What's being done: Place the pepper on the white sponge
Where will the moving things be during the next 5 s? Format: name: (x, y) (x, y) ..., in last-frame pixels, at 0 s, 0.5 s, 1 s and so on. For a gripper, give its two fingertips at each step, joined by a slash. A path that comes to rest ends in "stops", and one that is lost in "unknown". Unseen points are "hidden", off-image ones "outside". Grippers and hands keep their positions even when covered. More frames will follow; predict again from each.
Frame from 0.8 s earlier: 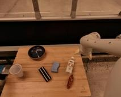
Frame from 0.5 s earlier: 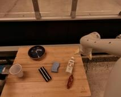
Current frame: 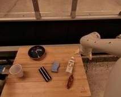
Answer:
robot's right gripper: (75, 55)/(89, 58) (75, 55)/(89, 58) (75, 55)/(89, 58) (75, 55)/(89, 58) (75, 60)/(88, 63) (73, 66)/(86, 70) (69, 72)/(83, 75) (69, 72)/(83, 75) (66, 75)/(80, 77) (64, 78)/(78, 80) (67, 80)/(74, 81)

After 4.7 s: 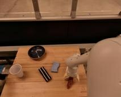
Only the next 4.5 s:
dark red pepper: (70, 82) (71, 79) (71, 76) (69, 73) (63, 68) (60, 65) (57, 65) (56, 67) stops
robot's right gripper: (65, 79)/(76, 81) (69, 80)/(73, 81) (72, 77)/(72, 78) (70, 70)/(70, 70) (63, 66)/(64, 66) (59, 63)/(60, 63) (56, 64)/(57, 64) (55, 65)/(55, 65) (53, 66)/(57, 66) (49, 66)/(60, 65)

